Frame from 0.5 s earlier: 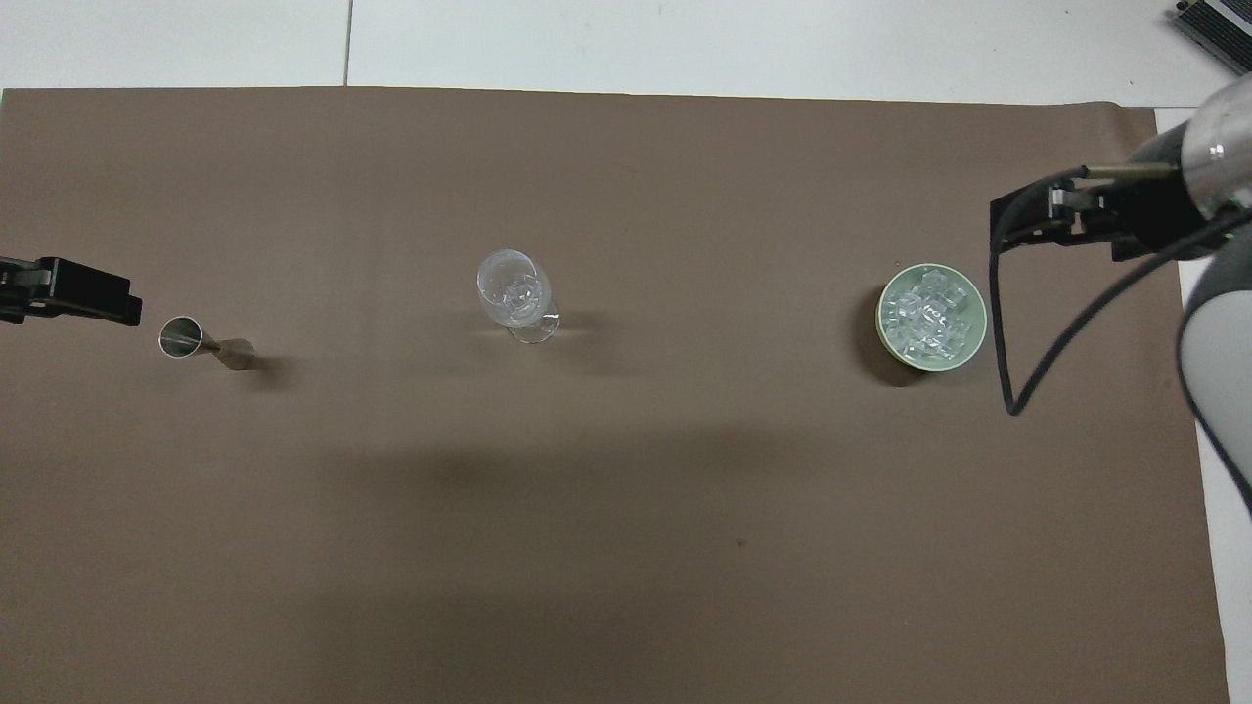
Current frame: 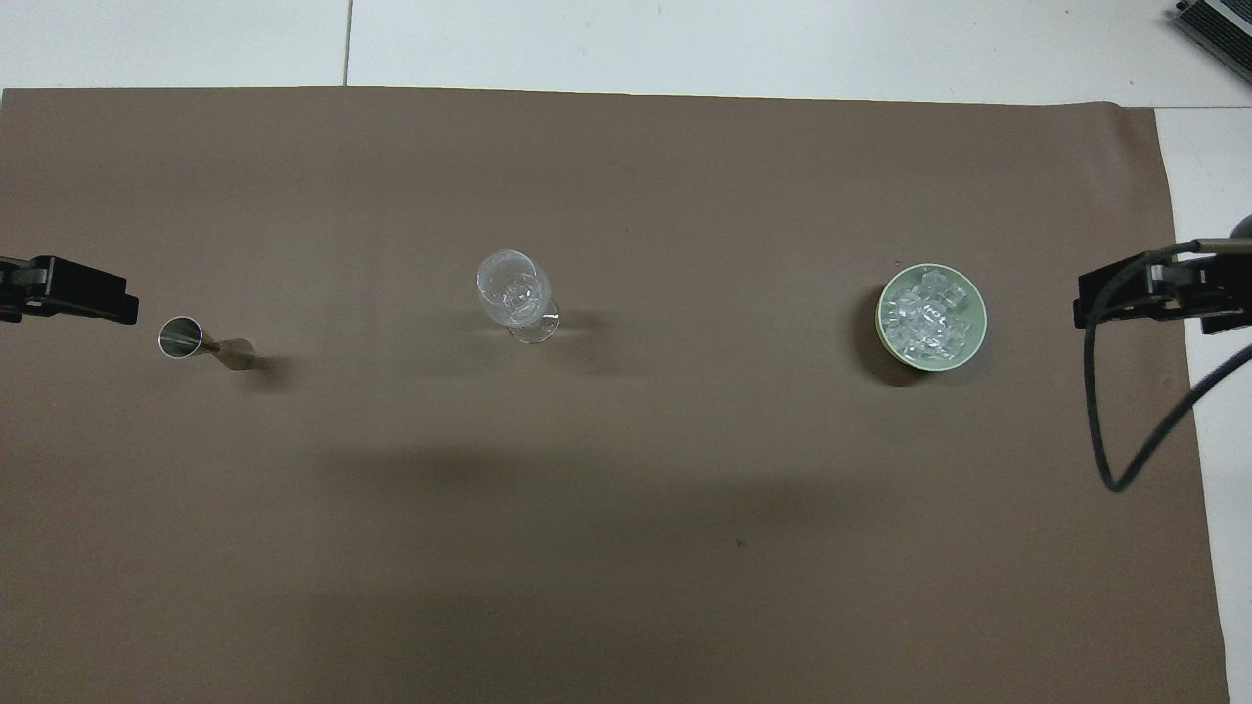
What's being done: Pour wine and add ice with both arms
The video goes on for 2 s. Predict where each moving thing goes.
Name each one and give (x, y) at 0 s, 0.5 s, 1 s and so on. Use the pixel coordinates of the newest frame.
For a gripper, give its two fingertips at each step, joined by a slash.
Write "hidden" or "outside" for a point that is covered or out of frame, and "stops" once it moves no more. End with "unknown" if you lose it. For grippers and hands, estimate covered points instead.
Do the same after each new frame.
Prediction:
robot's left gripper: (135, 308)/(29, 307) (131, 302)/(23, 300) (128, 300)/(19, 299) (128, 300)/(19, 298) (123, 289)/(13, 287)
robot's right gripper: (1231, 348)/(1111, 343) (1237, 360)/(1120, 352) (1243, 376)/(1127, 366) outside/(1145, 366) (1246, 384)/(1132, 373)

